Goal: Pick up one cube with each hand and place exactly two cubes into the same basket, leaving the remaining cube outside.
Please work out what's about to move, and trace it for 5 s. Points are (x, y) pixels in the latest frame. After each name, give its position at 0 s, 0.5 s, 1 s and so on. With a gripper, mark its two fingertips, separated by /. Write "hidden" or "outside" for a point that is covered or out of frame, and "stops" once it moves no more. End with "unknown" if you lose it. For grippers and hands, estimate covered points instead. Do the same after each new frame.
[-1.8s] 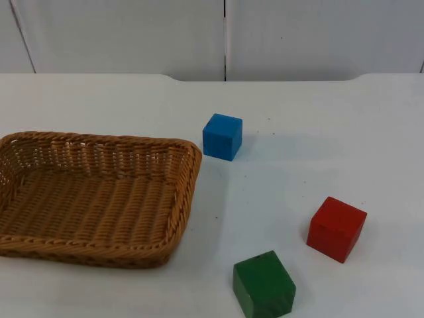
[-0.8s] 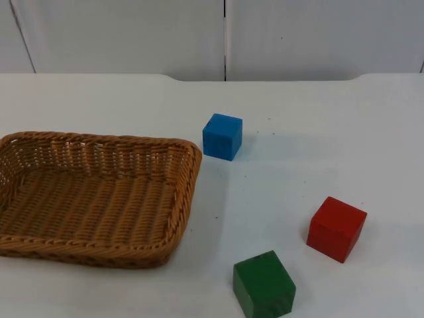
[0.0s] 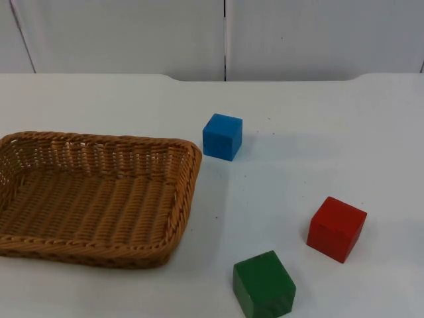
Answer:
robot's left gripper: outside outside outside outside outside/(26, 36) (54, 28)/(112, 53) (163, 150)/(212, 214) (238, 211)/(284, 283) (254, 222)/(300, 292) (263, 237)/(308, 305) (264, 258)/outside
robot's right gripper: outside outside outside outside outside (384, 125)/outside (384, 143)/outside (365, 192)/(403, 161) (352, 202)/(387, 169) (330, 218)/(360, 180) (328, 253)/(356, 215)

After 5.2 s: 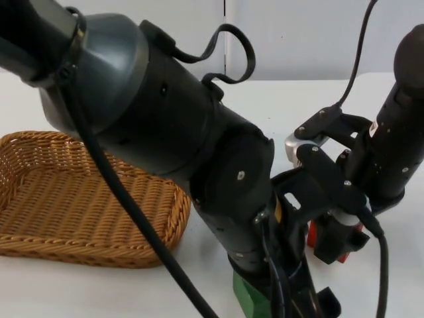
green cube: (264, 286) (264, 286) (268, 290) (267, 284) (266, 278) (260, 262) (253, 243) (235, 221) (202, 195) (156, 171) (92, 148)
red cube: (337, 229) (337, 229) (337, 229) (337, 220) (338, 212) (346, 182) (356, 147) (359, 123) (352, 115) (321, 109) (253, 107)
robot's left gripper: (268, 258)/outside (268, 257)/outside (261, 282)/outside (266, 291)/outside (267, 279)/(291, 315) (261, 253)/(288, 290) (255, 220)/(285, 257) (237, 203)/(265, 242) (222, 189)/(248, 226) (151, 149)/(178, 174) (53, 121)/(84, 137)
robot's right gripper: (326, 252)/(355, 215) (326, 252)/(354, 214) (326, 252)/(354, 215) (334, 243)/(349, 223) (336, 228)/(351, 208) (347, 176)/(364, 155) (366, 145)/(383, 124) (369, 141)/(387, 119) (363, 131)/(381, 109) (335, 122)/(354, 104) (260, 120)/(278, 103)

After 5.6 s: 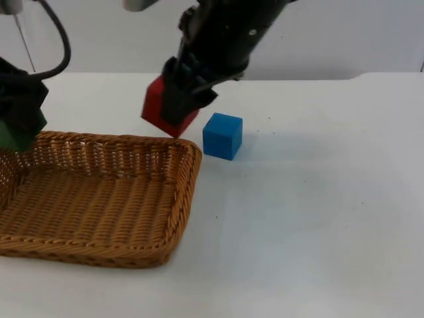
green cube: (15, 121) (20, 153) (24, 185) (27, 199) (29, 203) stops
red cube: (172, 105) (157, 135) (141, 166) (138, 183) (137, 189) stops
robot's left gripper: (1, 114)/(35, 122) outside/(33, 150) (13, 183)/(45, 187) (18, 196)/(48, 201) (5, 187)/(59, 197) outside/(30, 93) outside outside outside outside outside
robot's right gripper: (170, 115)/(189, 96) (128, 130)/(150, 113) (129, 167)/(150, 150) (135, 195)/(155, 178) (128, 194)/(156, 170) (105, 66)/(142, 44) outside outside (141, 36)/(181, 19) (175, 54)/(216, 32) (237, 47)/(277, 20)

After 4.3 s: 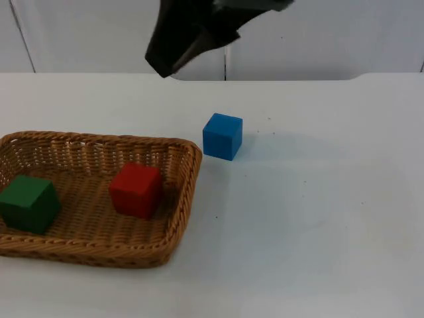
robot's right gripper: (163, 57)/(204, 36) (201, 48)/(242, 24) (294, 49)/(332, 17) outside outside outside outside outside outside stops

